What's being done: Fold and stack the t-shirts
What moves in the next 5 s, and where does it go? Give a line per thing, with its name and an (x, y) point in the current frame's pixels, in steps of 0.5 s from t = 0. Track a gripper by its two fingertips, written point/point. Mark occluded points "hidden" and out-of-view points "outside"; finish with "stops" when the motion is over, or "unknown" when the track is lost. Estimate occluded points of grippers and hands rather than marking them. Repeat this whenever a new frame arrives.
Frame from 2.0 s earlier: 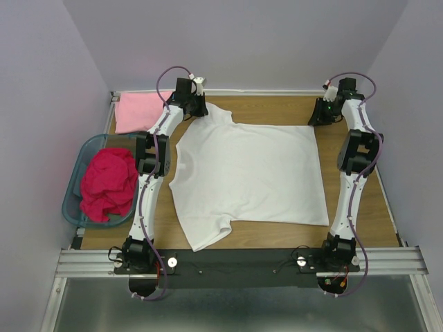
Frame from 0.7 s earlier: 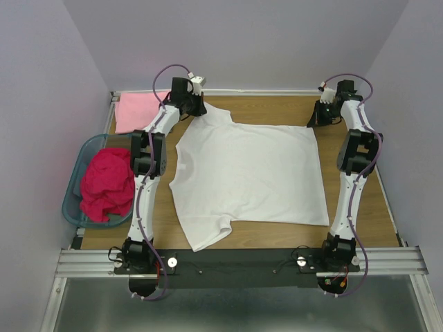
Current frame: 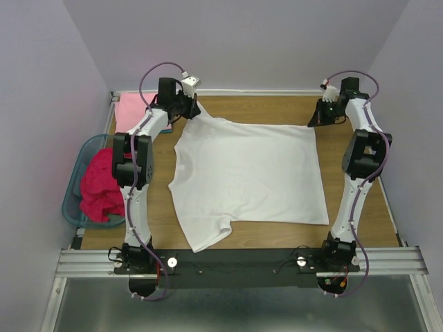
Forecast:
white t-shirt: (243, 175) (243, 178) (243, 184) stops
robot's left gripper: (200, 111)/(200, 111) (196, 122)/(196, 122) (193, 138)/(193, 138) (195, 152)/(195, 152) (193, 157)/(193, 157) (187, 137)/(191, 143) (189, 143)/(194, 149) (191, 145)/(195, 149) (192, 148)/(192, 148) (192, 152)/(192, 152) (195, 186)/(195, 186)
robot's right gripper: (308, 126)/(308, 126) (309, 132)/(309, 132) (308, 147)/(308, 147) (309, 154)/(309, 154) (310, 158)/(310, 157) (315, 145)/(318, 144) (303, 156)/(307, 155) (304, 162)/(308, 160) (306, 161)/(306, 161) stops

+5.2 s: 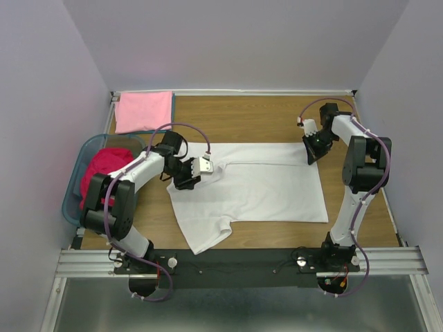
white t-shirt: (243, 187) (243, 187) (243, 187) (243, 187) (243, 187) (243, 182) (242, 173) stops
robot's left gripper: (194, 180)/(194, 188) (213, 156)/(218, 172) (225, 168)/(225, 168) (230, 171)/(230, 171) (216, 159)/(219, 166) (183, 154)/(188, 158) (179, 139)/(187, 145) (187, 178)/(189, 195) (186, 200)/(186, 209) (184, 199)/(184, 208) (184, 204)/(184, 211)
robot's right gripper: (309, 164)/(309, 164) (308, 162)/(312, 160) (311, 161)/(311, 161) (313, 157)/(313, 157) (310, 152)/(310, 152) (302, 156)/(304, 156) (298, 141)/(308, 137) (308, 166)/(318, 156) (310, 202)/(314, 195) (317, 208)/(320, 202) (319, 205)/(319, 205)

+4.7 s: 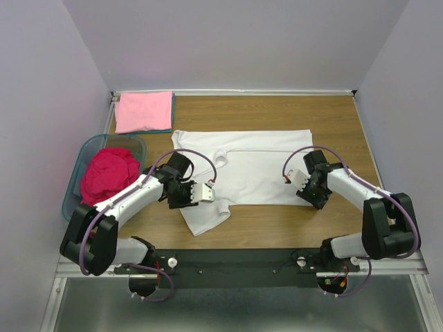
white t-shirt: (242, 172) (242, 172) (242, 172) (242, 172) (243, 163) (243, 160) stops
robot's left gripper: (184, 201)/(184, 207) (186, 205)/(185, 213) (185, 208)/(185, 208) (184, 201)/(184, 201) (182, 176)/(182, 176) (183, 163)/(183, 163) (183, 159)/(183, 159) (183, 160)/(183, 160) (179, 152)/(180, 162) (166, 157)/(171, 166) (173, 176)/(176, 179)
robot's right gripper: (317, 207)/(319, 204) (319, 205)/(319, 205) (319, 204)/(319, 204) (322, 199)/(322, 199) (322, 182)/(322, 182) (319, 169)/(319, 169) (316, 162)/(316, 162) (314, 160)/(314, 160) (312, 160)/(316, 154) (315, 164)/(323, 161) (307, 180)/(314, 179)

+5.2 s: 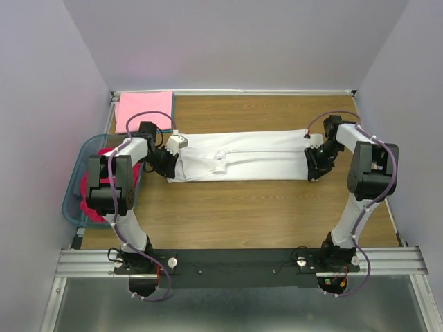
white t-shirt: (244, 156) (244, 156) (244, 158) (244, 163) (242, 167) stops
robot's left gripper: (174, 176)/(175, 177) (174, 177)/(174, 177) (174, 177)/(174, 177) (171, 183)/(172, 184) (172, 178)/(175, 184) (183, 191)/(186, 197) (187, 191)/(187, 191) (189, 183)/(189, 183) (187, 183)/(189, 189) (188, 184)/(188, 184) (190, 167)/(190, 167)
robot's right gripper: (309, 180)/(314, 179) (313, 175)/(318, 175) (314, 176)/(318, 176) (320, 187)/(323, 186) (306, 156)/(313, 155) (253, 170)/(260, 169) (237, 173)/(245, 173) (242, 180)/(250, 179) (245, 179)/(252, 178) (246, 180)/(253, 179) (249, 181)/(256, 180)

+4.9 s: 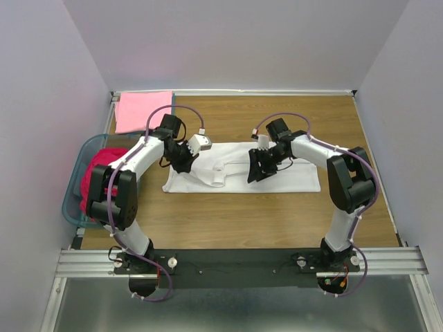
white t-shirt: (242, 167) (242, 167) (242, 167) (242, 167) (248, 169) (250, 170) (253, 173) (246, 169) (245, 167) (246, 161) (243, 156)
robot's left gripper: (190, 171)/(190, 171) (188, 143)/(188, 143) (181, 139)/(185, 143) (199, 163)/(202, 165) (204, 154)/(206, 156) (210, 114)/(214, 118) (216, 148)/(220, 150) (224, 127)/(228, 130) (227, 121)/(231, 125) (228, 137)/(232, 139) (219, 113)/(231, 123)
robot's right gripper: (248, 181)/(256, 180) (251, 182)/(259, 181) (260, 174)/(267, 172) (277, 157)/(284, 155) (290, 170)/(295, 168) (280, 172)/(285, 169) (280, 191)/(283, 190) (252, 198)/(256, 196) (251, 172)/(255, 170) (249, 172)/(253, 170) (253, 140)/(263, 135)

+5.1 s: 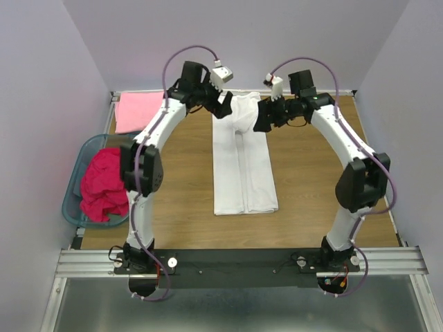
white t-shirt: (242, 155) (242, 155) (242, 155) (242, 155) (242, 155) (242, 155) (241, 155) (241, 154) (240, 145) (239, 139) (239, 137)
robot's left gripper: (218, 99)/(231, 112) (202, 98)/(214, 123) (223, 203)/(218, 222) (224, 208)/(221, 220) (221, 211)/(220, 217) (223, 208)/(221, 216) (221, 213)/(221, 213) (221, 206)/(221, 206) (219, 170)/(219, 170) (218, 143)/(218, 143) (215, 134)/(215, 134)
robot's right gripper: (254, 129)/(265, 123) (268, 138)/(279, 118) (268, 215)/(269, 203) (267, 216)/(267, 205) (265, 211)/(266, 200) (267, 214)/(267, 205) (266, 209)/(266, 209) (266, 205)/(266, 205) (264, 174)/(264, 174) (262, 147)/(262, 147) (259, 137)/(259, 137)

